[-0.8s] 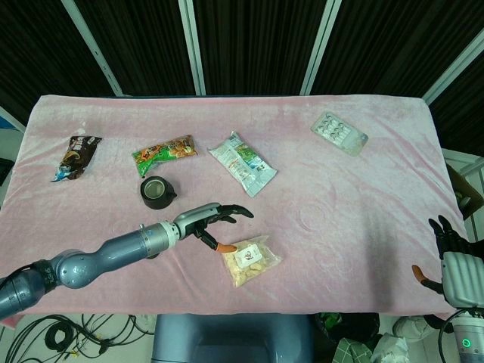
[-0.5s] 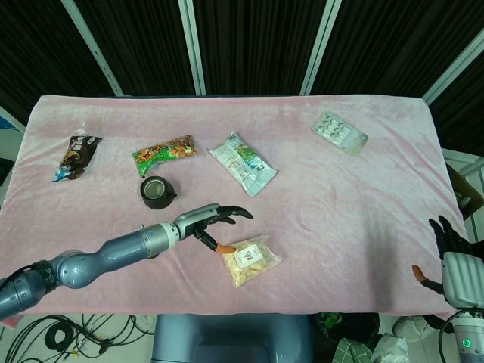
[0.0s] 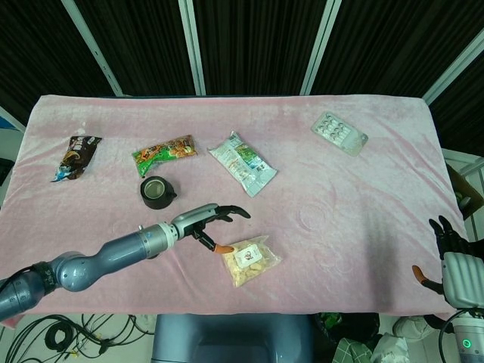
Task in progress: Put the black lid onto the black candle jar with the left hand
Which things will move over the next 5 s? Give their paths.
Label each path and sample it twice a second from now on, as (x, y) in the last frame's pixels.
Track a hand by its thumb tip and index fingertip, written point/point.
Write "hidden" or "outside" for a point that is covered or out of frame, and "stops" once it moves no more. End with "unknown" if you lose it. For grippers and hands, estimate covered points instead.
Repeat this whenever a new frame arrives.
black round lid: (150, 248) (150, 248) (150, 248) (150, 248) (150, 248) (150, 248) (150, 248) (151, 247) (153, 239) (155, 220) (148, 193)
left robot hand: (234, 249)/(250, 217) (220, 244)/(238, 210) (165, 248)/(179, 220) (144, 250)/(155, 230) (146, 253)/(153, 237) (148, 252)/(152, 242) (149, 251)/(151, 244) (149, 250)/(151, 243) (151, 241)/(153, 235) (153, 221)/(154, 215) (146, 195)/(147, 188)

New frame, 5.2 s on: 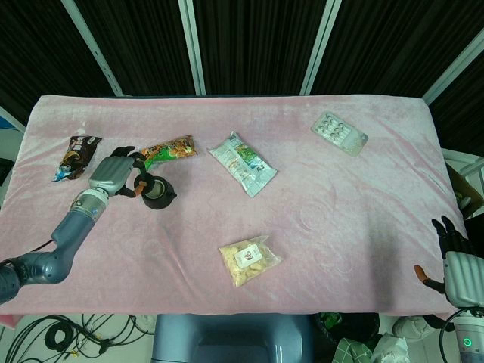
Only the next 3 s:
black round lid: (144, 183) (150, 185) (154, 188) stops
left robot hand: (143, 186)/(143, 179) (150, 186)/(150, 180) (153, 191)/(153, 184) (152, 189)/(152, 183) (153, 191)/(153, 185) (154, 191)/(155, 168) (157, 188)/(160, 144)

